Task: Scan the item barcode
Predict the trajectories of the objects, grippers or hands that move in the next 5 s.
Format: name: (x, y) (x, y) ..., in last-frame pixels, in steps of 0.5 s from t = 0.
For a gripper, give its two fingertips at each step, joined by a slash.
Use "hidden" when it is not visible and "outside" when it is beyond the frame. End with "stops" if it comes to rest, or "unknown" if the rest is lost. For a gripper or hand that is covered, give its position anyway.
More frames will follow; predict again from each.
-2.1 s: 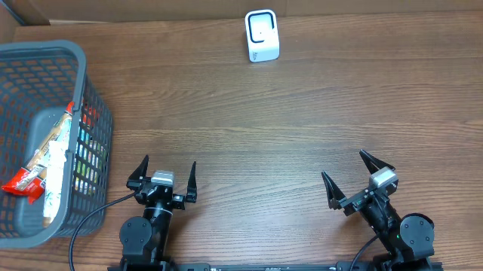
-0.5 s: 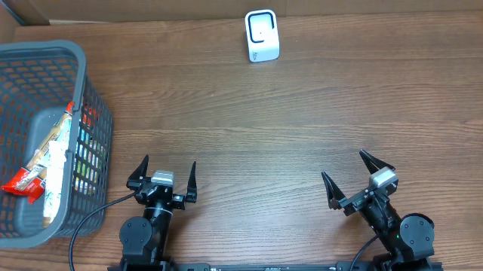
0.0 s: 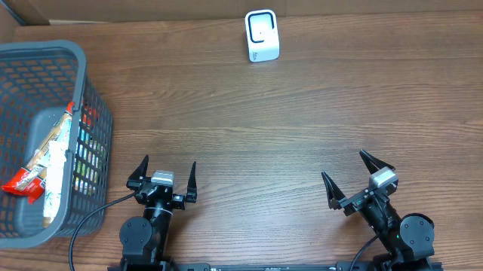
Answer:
teal packet: (64, 142) (64, 142) (64, 142) hidden hidden hidden hidden hidden (63, 143) (58, 144) (54, 146)
spaghetti pack with red ends: (49, 153) (49, 153) (49, 153) hidden hidden hidden hidden hidden (48, 153) (42, 155) (36, 156)
left gripper: (147, 155)/(195, 161) (147, 155)/(195, 161) (147, 154)/(195, 160) (151, 138)/(176, 159) (155, 121)/(157, 157) (150, 106)/(146, 140) (115, 123)/(108, 154) (79, 140)/(70, 168) (51, 153)/(41, 178) (49, 152)/(51, 169) (47, 151)/(61, 161)
right gripper: (322, 172)/(360, 151) (322, 172)/(360, 151) (321, 172)/(358, 151) (331, 173)/(344, 146) (341, 174)/(329, 142) (332, 164)/(310, 135) (330, 161)/(308, 135) (328, 159)/(307, 134) (326, 156)/(306, 133) stops

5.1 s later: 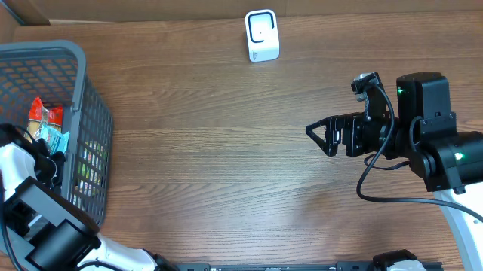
white tube with gold cap: hidden hidden (72, 51) (185, 81) (242, 114) (286, 140) (278, 139) stops
left gripper: (47, 151)/(63, 160) (51, 100)/(71, 104) (59, 38)/(82, 36) (171, 64)/(193, 63) (231, 99)/(253, 97) (274, 121)/(296, 118) (221, 88)/(240, 91) (87, 85)/(86, 114) (39, 136)/(34, 170) (53, 138)/(62, 163) (56, 134)/(65, 158)

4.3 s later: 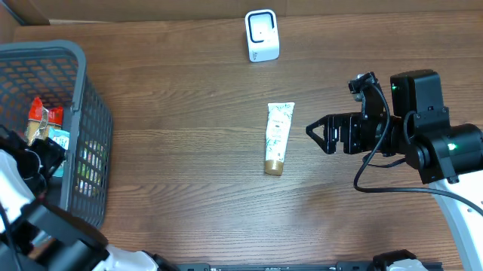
green and yellow packet: (87, 163) (88, 161) (88, 160) (88, 160) (88, 160) (87, 160) (87, 158) (40, 122) (110, 88) (181, 101) (253, 144)
left gripper: (51, 140)/(60, 166) (54, 136)/(63, 160) (57, 132)/(66, 154) (59, 132)/(68, 154) (60, 132)/(69, 154) (62, 128)/(71, 153) (63, 129)/(72, 149) (36, 104)/(44, 117) (107, 72)/(111, 88) (180, 83)/(182, 102) (253, 124)/(255, 143)

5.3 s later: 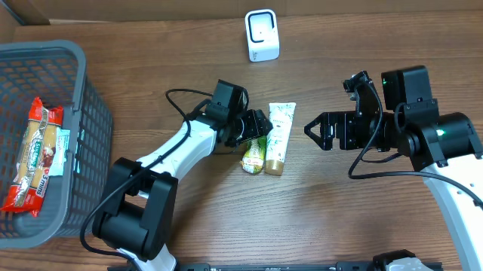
teal packet: (58, 152) (58, 152) (58, 152) (59, 152) (59, 152) (63, 146) (66, 127) (74, 85) (187, 124) (232, 139) (232, 139)
left gripper: (264, 114)/(270, 132) (213, 53)/(228, 71) (34, 98)/(59, 122) (42, 113)/(62, 133) (49, 128)/(66, 144) (52, 124)/(66, 139) (57, 106)/(68, 124) (83, 76)/(81, 101) (194, 108)/(193, 129) (228, 102)/(233, 121) (82, 87)/(101, 106)

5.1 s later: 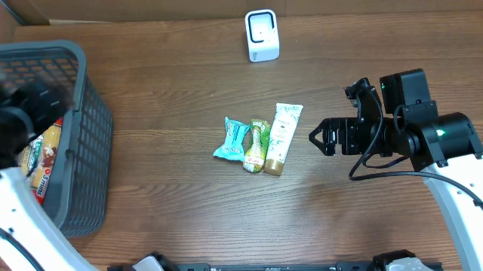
spaghetti pack with red ends: (35, 157) (35, 157) (35, 157) (35, 157) (44, 155) (40, 125) (53, 138) (64, 154) (64, 154) (64, 154) (66, 151)
gray plastic basket: (47, 143) (47, 143) (47, 143) (47, 143) (47, 143) (47, 132) stops
left gripper: (47, 84)/(68, 104) (38, 111)/(60, 129) (48, 128)/(62, 151) (38, 139)/(63, 153) (36, 143)/(59, 152) (15, 94)/(28, 108) outside (11, 71)/(23, 90) (51, 108)/(65, 129) (50, 126)/(71, 135) (50, 122)/(68, 131)

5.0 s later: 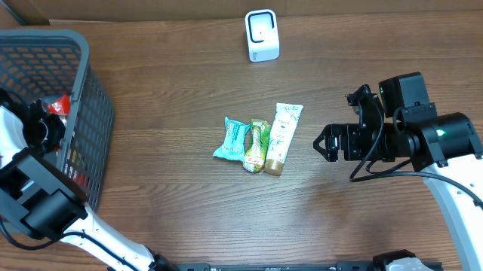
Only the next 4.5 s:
white tube with gold cap: (282, 139) (282, 139) (282, 139) (282, 139) (282, 139) (282, 139) (282, 139) (282, 139) (281, 139) (301, 147)
spaghetti pack with red ends: (66, 151) (18, 105) (45, 103) (149, 116) (188, 135) (208, 146) stops
left gripper: (50, 122)/(68, 131) (5, 81)/(18, 87) (25, 83)/(35, 100) (149, 94)/(158, 109) (185, 117)/(202, 123) (205, 113)/(222, 122) (209, 71)/(214, 101) stops
right gripper: (328, 160)/(313, 144) (328, 160)/(313, 145) (328, 162)/(313, 146) (328, 160)/(312, 145) (328, 160)/(312, 144) (324, 154)/(310, 140) (313, 141)/(302, 131) (276, 137)/(285, 116) (276, 143)/(291, 119) (296, 149)/(313, 141)

